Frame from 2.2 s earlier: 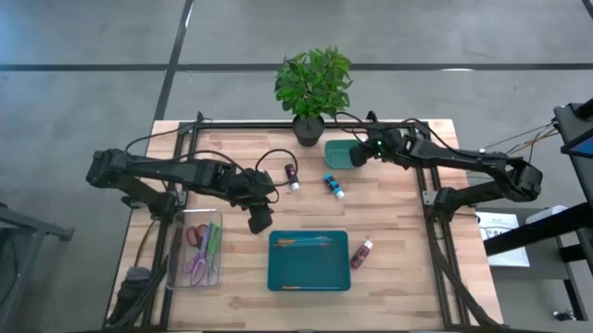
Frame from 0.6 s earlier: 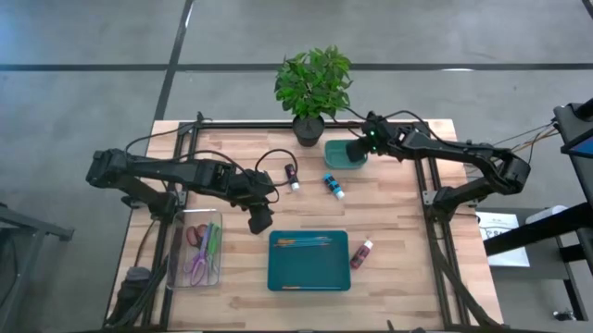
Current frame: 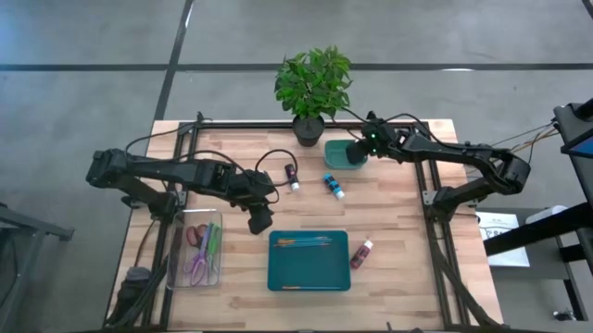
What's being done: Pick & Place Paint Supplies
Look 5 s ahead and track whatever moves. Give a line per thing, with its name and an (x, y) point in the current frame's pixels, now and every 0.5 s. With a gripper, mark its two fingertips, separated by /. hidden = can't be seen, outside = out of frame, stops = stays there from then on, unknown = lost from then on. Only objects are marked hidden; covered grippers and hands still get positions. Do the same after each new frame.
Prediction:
robot's right gripper: (354, 144)/(359, 142) (351, 141)/(361, 135) (355, 150)/(364, 145) (363, 200)/(368, 194) (391, 251)/(384, 237) (378, 255)/(368, 243) (375, 252)/(365, 241) (374, 253)/(365, 242) (374, 250)/(364, 240) (374, 252)/(364, 243) (370, 254)/(361, 245)

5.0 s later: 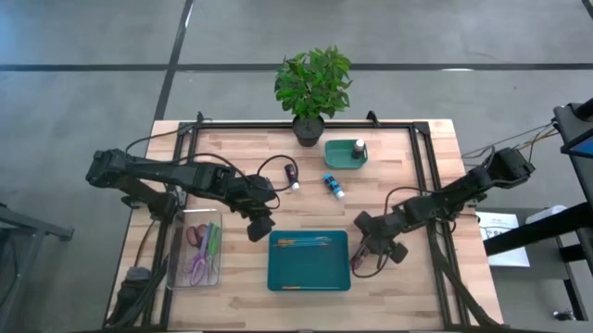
pink paint bottle: (361, 254) (361, 253) (366, 236) (348, 220) (331, 205) (325, 201) (322, 201) (319, 201) (315, 200) stops
robot's left gripper: (271, 214)/(274, 224) (271, 214)/(274, 224) (272, 214)/(275, 224) (304, 198)/(303, 211) (309, 184)/(309, 199) (306, 188)/(304, 212) (305, 182)/(304, 208) (305, 186)/(303, 211) (305, 187)/(303, 211) (305, 192)/(303, 211) (305, 192)/(303, 211)
robot's right gripper: (370, 254)/(361, 245) (371, 251)/(367, 246) (375, 238)/(372, 232) (357, 214)/(356, 207) (339, 210)/(339, 203) (327, 204)/(326, 196) (326, 204)/(326, 197) (327, 208)/(326, 201) (324, 208)/(324, 201) stops

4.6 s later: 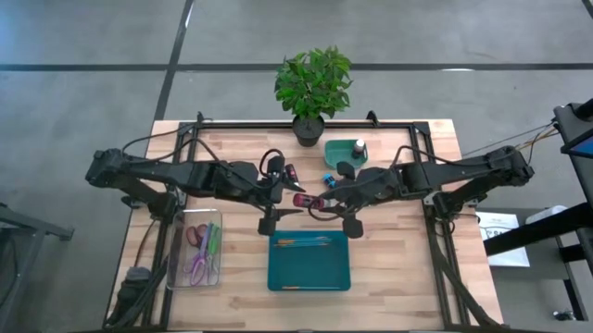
pink paint bottle: (311, 202) (311, 202) (311, 202) (311, 201) (314, 198) (321, 191) (326, 188) stops
robot's left gripper: (305, 192)/(303, 211) (305, 192)/(303, 211) (304, 195)/(303, 207) (304, 195)/(303, 207) (304, 194)/(303, 207) (311, 180)/(313, 188) (314, 184)/(314, 188) stops
robot's right gripper: (320, 209)/(319, 202) (320, 210)/(319, 202) (319, 210)/(318, 202) (319, 208)/(318, 196) (326, 207)/(325, 184) (333, 203)/(336, 178) (341, 210)/(346, 185) (340, 205)/(347, 181) (341, 200)/(345, 187) (339, 199)/(342, 188) (337, 200)/(340, 187)

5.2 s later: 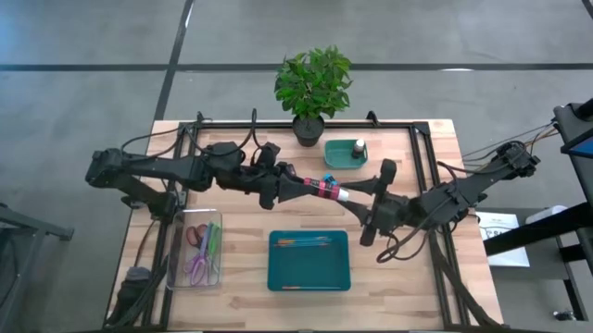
pink paint bottle: (326, 190) (326, 190) (325, 194) (323, 199) (335, 190) (347, 180) (348, 177) (348, 173) (347, 166) hidden hidden
robot's left gripper: (315, 186)/(314, 190) (315, 187)/(314, 191) (314, 187)/(314, 191) (311, 199)/(310, 206) (306, 213)/(302, 222) (291, 220)/(287, 234) (267, 213)/(269, 226) (254, 214)/(257, 224) (241, 213)/(244, 222) stops
robot's right gripper: (337, 199)/(340, 186) (337, 199)/(341, 186) (338, 197)/(340, 188) (340, 204)/(342, 195) (342, 199)/(344, 190) (358, 189)/(361, 180) (364, 187)/(366, 178) (351, 177)/(354, 171) (352, 169)/(354, 163) (349, 159)/(349, 153) (347, 152)/(348, 146)

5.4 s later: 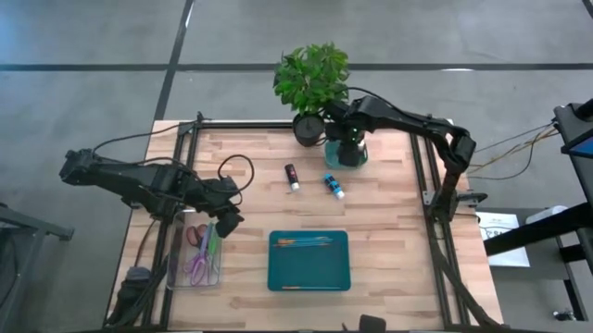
robot's right gripper: (344, 150)/(345, 144) (345, 148)/(346, 143) (346, 148)/(347, 143) (346, 150)/(346, 144) (346, 150)/(346, 145) (347, 151)/(347, 146) (346, 152)/(347, 143) (344, 146)/(346, 136) (350, 141)/(354, 131) (349, 172)/(357, 164) (337, 196)/(344, 192)

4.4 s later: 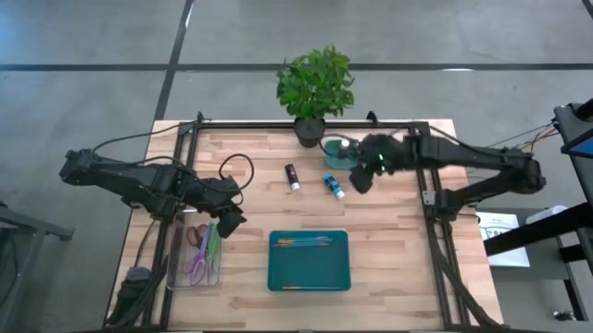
blue paint bottle: (334, 186) (334, 186) (333, 186) (333, 186) (333, 186) (333, 185) (332, 189) (327, 195) (319, 203) (309, 209) (308, 205)
robot's left gripper: (243, 213)/(246, 221) (243, 213)/(246, 221) (243, 211)/(247, 219) (245, 211)/(249, 219) (246, 212)/(249, 219) (246, 212)/(250, 220) (246, 212)/(250, 220) (263, 203)/(265, 211) (296, 190)/(299, 197) (304, 188)/(306, 193) (302, 192)/(305, 197)
robot's right gripper: (350, 169)/(357, 160) (336, 195)/(343, 190) (345, 193)/(353, 189) (340, 195)/(347, 191) (333, 200)/(341, 194) (334, 199)/(342, 194) (335, 200)/(339, 197) (340, 210)/(342, 206) (328, 215)/(329, 210) (318, 219)/(319, 214) (320, 210)/(321, 204)

